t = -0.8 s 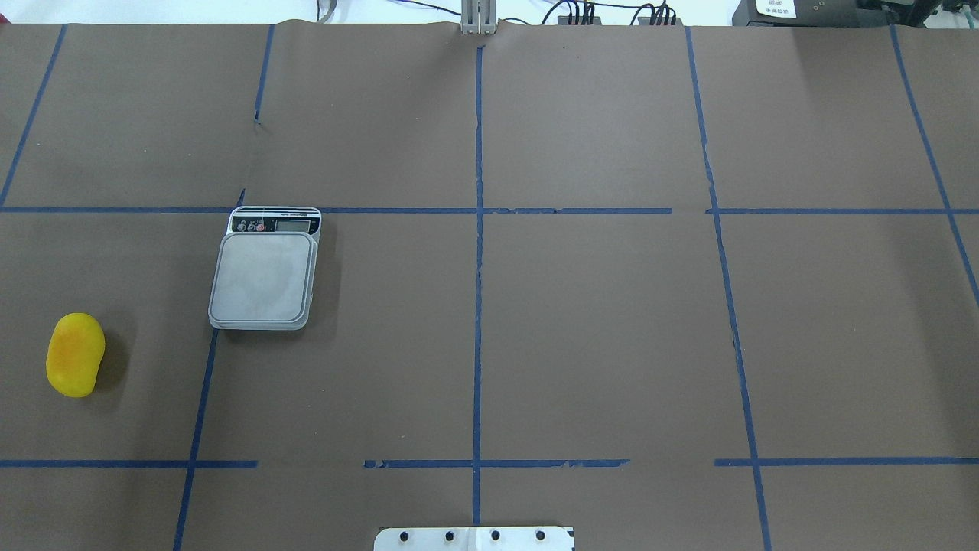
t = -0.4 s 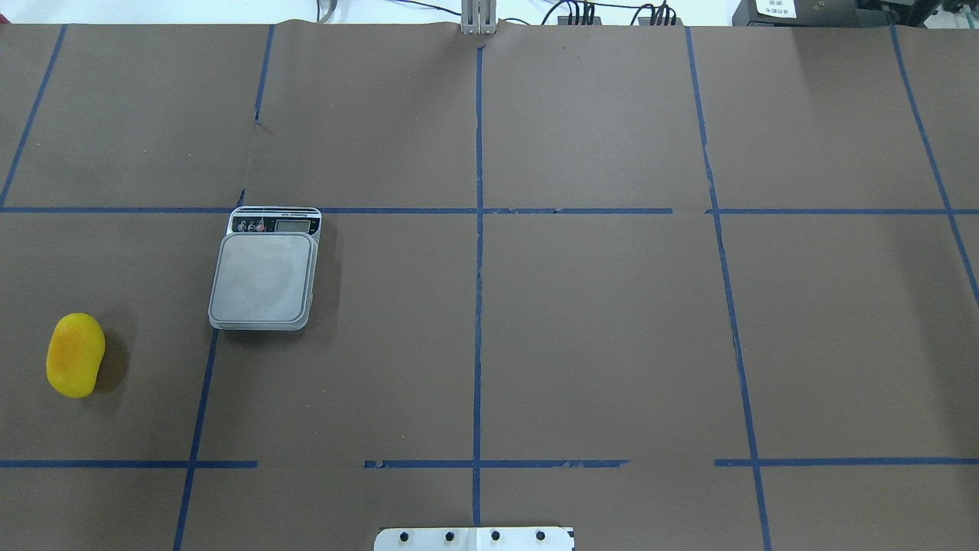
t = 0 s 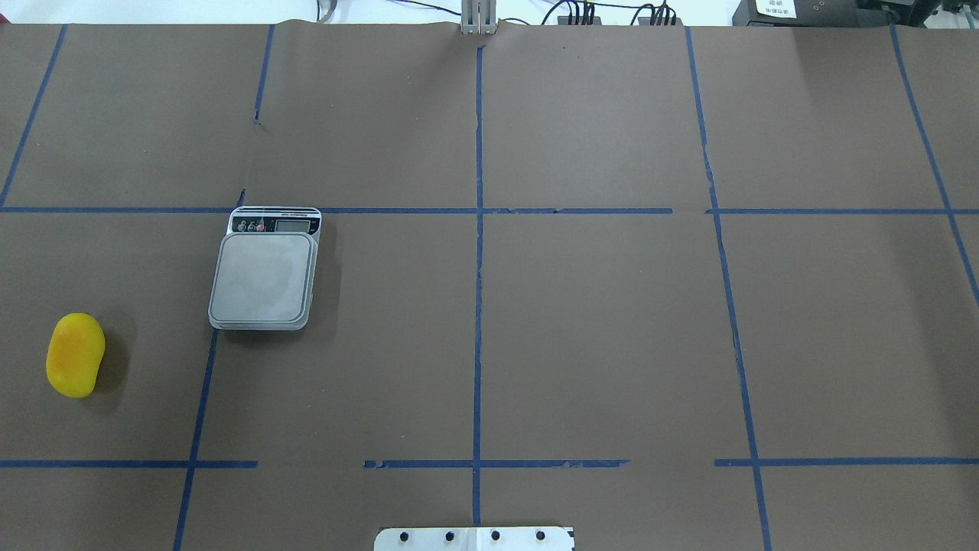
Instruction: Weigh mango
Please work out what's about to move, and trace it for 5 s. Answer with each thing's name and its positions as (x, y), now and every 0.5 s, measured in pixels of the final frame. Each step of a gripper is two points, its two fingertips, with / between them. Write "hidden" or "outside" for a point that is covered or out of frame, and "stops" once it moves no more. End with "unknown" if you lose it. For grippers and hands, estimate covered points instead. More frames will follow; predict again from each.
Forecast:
yellow mango: (75, 355) (75, 355) (75, 355) (75, 355) (75, 355) (82, 354) (114, 328) (178, 285) (240, 247) (248, 254) (254, 260)
robot's left gripper: outside outside outside/(22, 276) (39, 322)/(98, 316) (54, 340)/(113, 336) (73, 339)/(113, 336) (138, 284)/(178, 282) (206, 242)/(245, 239) (228, 233)/(267, 231) (239, 248)/(277, 246) (230, 246)/(286, 244)

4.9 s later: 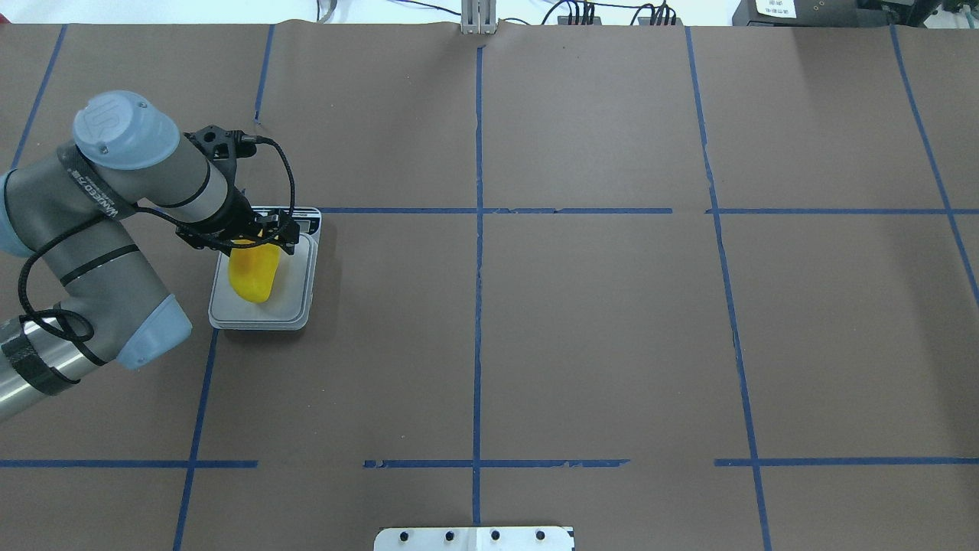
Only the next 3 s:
robot's left gripper: (234, 248)/(284, 246) (153, 180)/(212, 182) outside outside outside outside outside

